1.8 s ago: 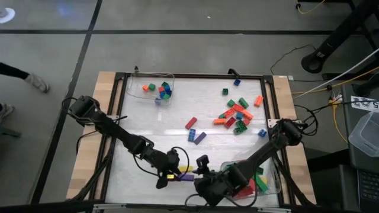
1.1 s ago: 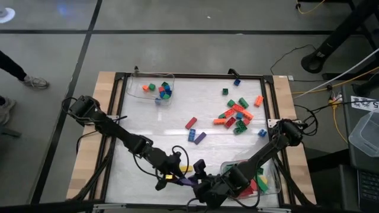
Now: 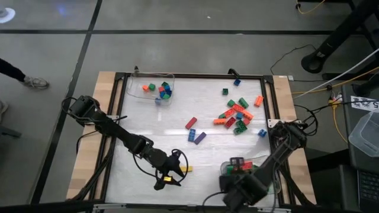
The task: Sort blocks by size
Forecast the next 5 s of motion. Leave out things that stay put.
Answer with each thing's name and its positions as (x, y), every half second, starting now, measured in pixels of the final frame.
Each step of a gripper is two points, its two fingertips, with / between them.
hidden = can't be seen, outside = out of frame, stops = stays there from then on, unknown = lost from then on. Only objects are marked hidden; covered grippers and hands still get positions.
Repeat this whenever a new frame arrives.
long orange brick: (220, 121) (220, 121) (220, 121) (220, 121) (220, 121) (219, 123) (218, 125) (219, 146) hidden hidden hidden
robot's left gripper: (184, 178)/(181, 185) (184, 177)/(181, 185) (184, 177)/(181, 185) (171, 163)/(167, 172) (150, 135)/(148, 143) stops
robot's right gripper: (232, 181)/(232, 178) (236, 182)/(236, 174) (218, 154)/(217, 145) (219, 129)/(219, 120) (216, 125)/(216, 118) (217, 125)/(217, 119) (215, 128)/(215, 125) (214, 148)/(214, 145) (235, 177)/(235, 172) (240, 181)/(241, 176) (240, 181)/(241, 170)

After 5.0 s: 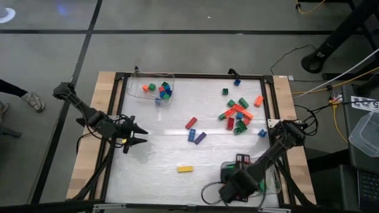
small green block: (222, 117) hidden hidden hidden hidden hidden hidden (169, 132) (164, 133) stops
robot's left gripper: (148, 134)/(148, 140) (148, 134)/(148, 140) (148, 134)/(147, 141) (148, 134)/(147, 141) (148, 134)/(147, 141) (148, 134)/(148, 140) (150, 128)/(150, 134) (156, 124)/(157, 131) (161, 127)/(161, 135) (163, 130)/(163, 137) (165, 128)/(166, 134)
robot's right gripper: (240, 181)/(241, 170) (220, 142)/(219, 131) (227, 119)/(225, 111) (224, 120)/(221, 112) (224, 120)/(222, 112) (219, 121)/(218, 118) (200, 127)/(199, 124) (171, 135)/(169, 131) (164, 135)/(163, 130) stops

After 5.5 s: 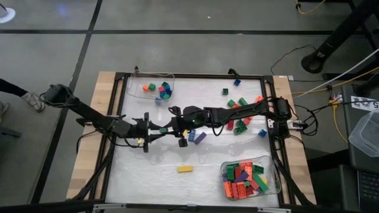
small green block: (163, 131) (163, 133) (163, 132) (164, 131) (162, 117) (154, 92) (155, 91) (156, 93) stops
long green brick: (243, 103) (243, 103) (243, 103) (243, 103) (243, 103) (243, 103) (243, 103) (243, 103) (243, 103) (244, 103) (245, 114)
robot's left gripper: (166, 130)/(166, 134) (166, 127)/(166, 138) (166, 132)/(166, 136) (166, 133)/(166, 136) (167, 120)/(167, 123) (157, 90)/(159, 92) (149, 84)/(154, 86) (153, 87)/(158, 90) stops
robot's right gripper: (163, 134)/(163, 130) (163, 136)/(163, 131) (163, 135)/(163, 131) (163, 134)/(162, 127) (170, 118)/(171, 107) (210, 100)/(215, 92) (233, 98)/(239, 93) (238, 103)/(245, 99) (240, 102)/(246, 99) (239, 104)/(245, 102) (243, 107)/(246, 105)

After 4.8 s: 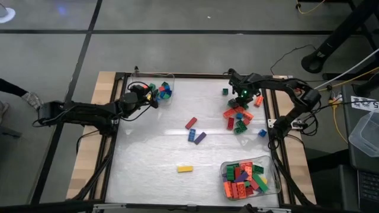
long green brick: (244, 104) (247, 129) (250, 153) (256, 173) (263, 178) stops
small green block: (231, 103) (231, 103) (231, 103) (231, 103) (231, 103) hidden (231, 103) (231, 103) (231, 103) (214, 99) (194, 95)
robot's right gripper: (241, 105)/(243, 104) (238, 117)/(240, 116) (242, 155)/(243, 152) (247, 175)/(248, 171) (244, 171)/(247, 162) (231, 134)/(233, 125) (225, 101)/(231, 95) (226, 102)/(232, 96) (229, 105)/(234, 100) (229, 106)/(232, 103) (198, 102)/(200, 101)

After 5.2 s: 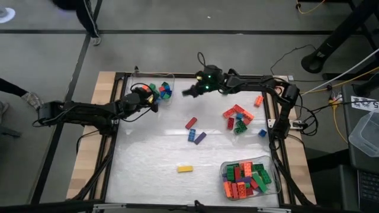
small green block: (185, 93) (173, 86) (167, 87) (168, 92) stops
robot's right gripper: (185, 94)/(187, 93) (171, 85)/(173, 83) (165, 82)/(168, 80) (170, 81)/(175, 78) (210, 84)/(217, 81) (221, 90)/(229, 88) (222, 91)/(230, 90) (224, 92)/(230, 91) (218, 92)/(224, 91) (220, 94)/(226, 93) (221, 91)/(227, 90)

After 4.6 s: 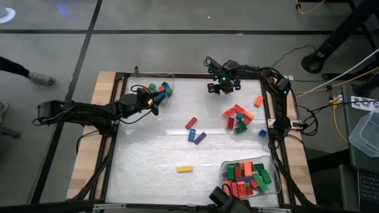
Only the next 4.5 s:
robot's left gripper: (161, 93)/(164, 97) (161, 93)/(164, 97) (160, 94)/(164, 98) (161, 94)/(164, 98) (161, 94)/(164, 98) (161, 94)/(164, 98) (161, 96)/(164, 100) (161, 96)/(164, 100) (167, 109)/(169, 113) (169, 122)/(169, 127)
robot's right gripper: (219, 95)/(225, 94) (221, 89)/(227, 89) (222, 87)/(228, 87) (226, 88)/(232, 87) (237, 90)/(243, 87) (237, 103)/(242, 99) (234, 110)/(238, 104) (236, 81)/(240, 75) (231, 89)/(236, 85) (243, 89)/(248, 84)

